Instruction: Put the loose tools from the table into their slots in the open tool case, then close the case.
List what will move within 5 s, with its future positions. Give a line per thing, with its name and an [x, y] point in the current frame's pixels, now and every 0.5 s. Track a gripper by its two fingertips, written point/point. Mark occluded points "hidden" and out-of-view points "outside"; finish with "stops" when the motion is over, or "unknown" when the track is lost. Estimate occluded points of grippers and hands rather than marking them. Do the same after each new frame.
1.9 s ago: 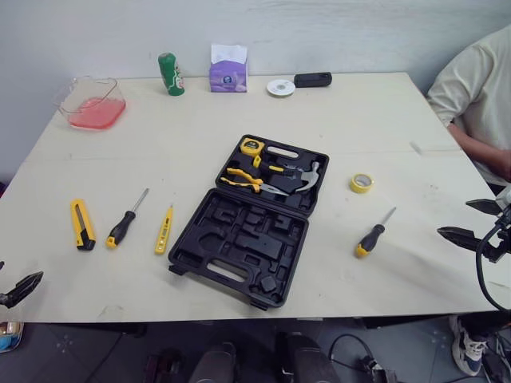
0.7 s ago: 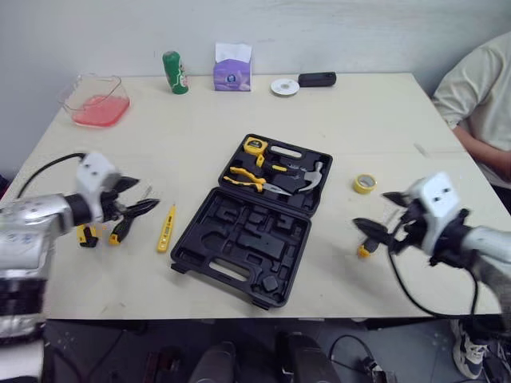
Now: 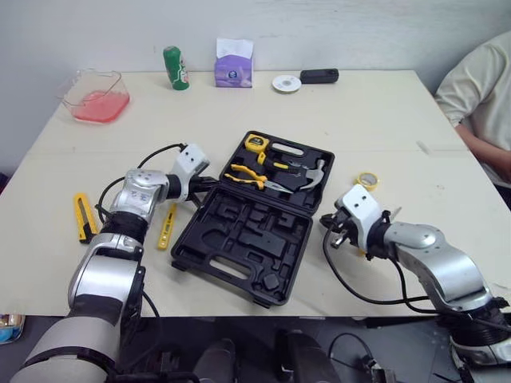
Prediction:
black tool case: [252, 220] [256, 222] [260, 230] [264, 233] [271, 234] stops
black and yellow screwdriver: hidden hidden hidden [128, 219] [128, 219] [128, 219] [128, 219] [161, 212] [199, 205] [234, 207] [255, 227]
left gripper: [217, 180]/[220, 184] [215, 189]/[218, 193] [209, 205]/[211, 210] [171, 224]/[178, 228] [34, 260]/[63, 266] [57, 247]/[89, 256] [109, 231]/[137, 234] [150, 217]/[169, 225] [188, 204]/[199, 217] [222, 200]/[226, 217] [239, 217]/[242, 232]
right gripper: [322, 217]/[319, 221] [317, 210]/[314, 214] [314, 210]/[312, 214] [352, 197]/[348, 202] [479, 218]/[450, 235] [448, 195]/[420, 220] [307, 175]/[295, 222] [299, 185]/[290, 232] [313, 200]/[304, 243] [327, 213]/[316, 253] [334, 220]/[319, 257]

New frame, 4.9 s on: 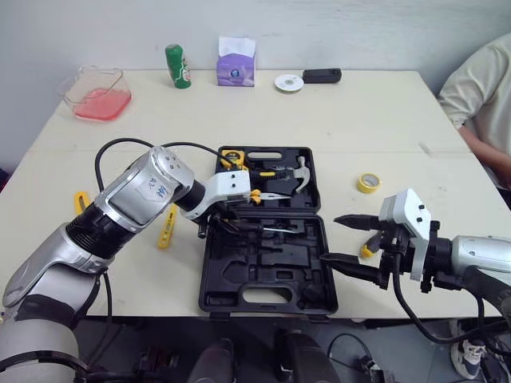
left gripper: [239, 218]/[241, 233] [241, 213]/[244, 228] [244, 200]/[248, 231] [252, 214]/[256, 224] [256, 221]/[259, 226] [256, 226]/[259, 230] [238, 216]/[244, 230] [151, 229]/[168, 242] [26, 259]/[59, 263] [157, 209]/[171, 238] [254, 198]/[249, 245]
right gripper: [334, 219]/[319, 257] [335, 221]/[319, 258] [335, 218]/[317, 255] [327, 217]/[312, 255] [326, 217]/[311, 255] [330, 226]/[315, 262] [356, 214]/[335, 246] [420, 216]/[392, 243] [496, 241]/[462, 260] [423, 239]/[386, 245] [394, 253]/[365, 242]

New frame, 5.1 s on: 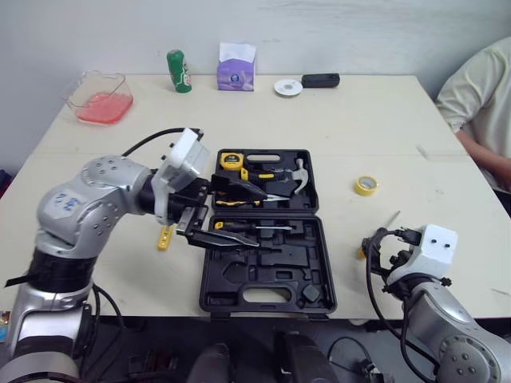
black and yellow screwdriver: [378, 236] [386, 238] [364, 217] [302, 236] [286, 240] [284, 238] [284, 239] [286, 239] stops
left gripper: [267, 196]/[260, 246] [285, 186]/[276, 234] [258, 202]/[251, 244] [226, 214]/[222, 255] [219, 219]/[216, 258] [221, 216]/[220, 256] [232, 212]/[232, 254] [167, 228]/[179, 259] [103, 245]/[126, 263] [39, 261]/[73, 268] [77, 240]/[111, 251]
right gripper: [392, 255]/[364, 241] [389, 251]/[374, 247] [370, 226]/[358, 233] [311, 234]/[311, 250] [292, 234]/[294, 248] [293, 221]/[291, 245] [273, 223]/[273, 227] [336, 220]/[327, 230] [398, 217]/[380, 233] [461, 215]/[434, 236] [432, 206]/[406, 232]

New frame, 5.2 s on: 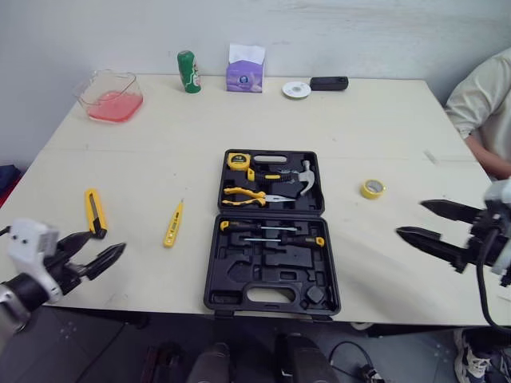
yellow voltage tester pen: [169, 227] [169, 227] [177, 223] [198, 229] [222, 236] [247, 243] [252, 245] stops
left gripper: [93, 232]/[126, 244] [160, 238]/[193, 236] [171, 231]/[191, 229] [192, 232]/[204, 234] [214, 234]/[222, 241] [237, 237]/[240, 249] [242, 237]/[244, 251] [246, 233]/[247, 250] [255, 221]/[255, 246] [254, 243]/[256, 249] [255, 244]/[256, 250]
right gripper: [420, 203]/[395, 231] [303, 209]/[296, 259] [277, 213]/[274, 264] [282, 220]/[277, 269] [293, 228]/[287, 273] [305, 235]/[297, 278] [309, 238]/[301, 279] [310, 239]/[302, 280] [311, 239]/[302, 280] [309, 236]/[299, 279] [309, 237]/[298, 280]

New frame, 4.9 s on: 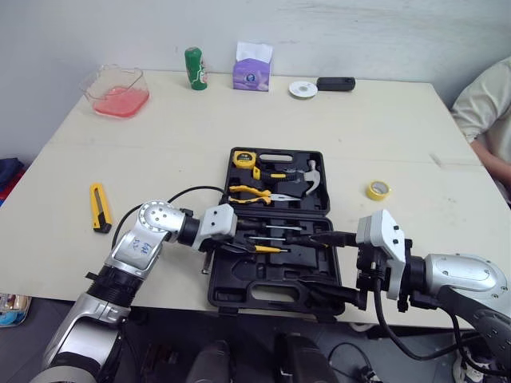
yellow utility knife: [92, 215] [92, 215] [92, 215] [93, 214] [94, 213] [106, 215] [163, 234] [220, 254] [268, 269] [275, 270] [276, 272]
left gripper: [255, 245]/[256, 251] [255, 240]/[256, 246] [214, 208]/[223, 225] [168, 213]/[184, 222] [123, 217]/[146, 218] [97, 223]/[124, 220] [149, 236]/[168, 241] [201, 249]/[212, 262] [244, 260]/[248, 278] [255, 262]/[259, 277] [275, 262]/[276, 271]
right gripper: [309, 237]/[298, 279] [308, 238]/[297, 281] [320, 210]/[307, 250] [308, 203]/[297, 245] [297, 196]/[288, 240] [291, 195]/[284, 241] [308, 219]/[300, 263] [325, 242]/[317, 286] [340, 261]/[330, 303] [341, 259]/[329, 301] [334, 257]/[322, 300]

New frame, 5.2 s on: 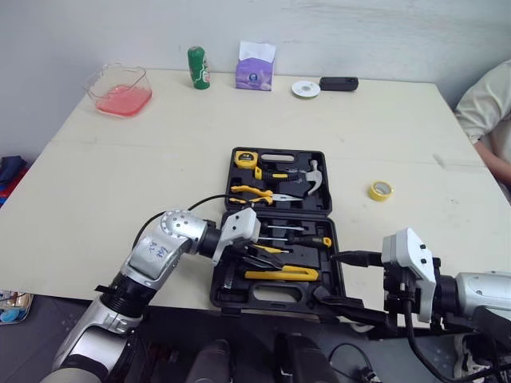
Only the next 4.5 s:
yellow tape roll: [371, 188] [371, 188] [371, 188] [371, 188] [371, 188] [374, 187] [376, 185] [375, 182] [336, 245] [326, 284]
left gripper: [283, 262]/[283, 269] [271, 271]/[271, 278] [226, 246]/[232, 261] [152, 203]/[170, 226] [192, 179]/[204, 210] [264, 154]/[270, 194] [274, 151]/[282, 191] [275, 152]/[283, 191] [270, 222]/[263, 268] [271, 241]/[260, 290]
right gripper: [331, 256]/[319, 299] [329, 254]/[318, 297] [371, 237]/[354, 273] [440, 221]/[413, 244] [435, 203]/[410, 228] [385, 176]/[368, 205] [369, 177]/[358, 200] [372, 179]/[365, 194] [335, 246]/[330, 261] [326, 286]/[321, 300]

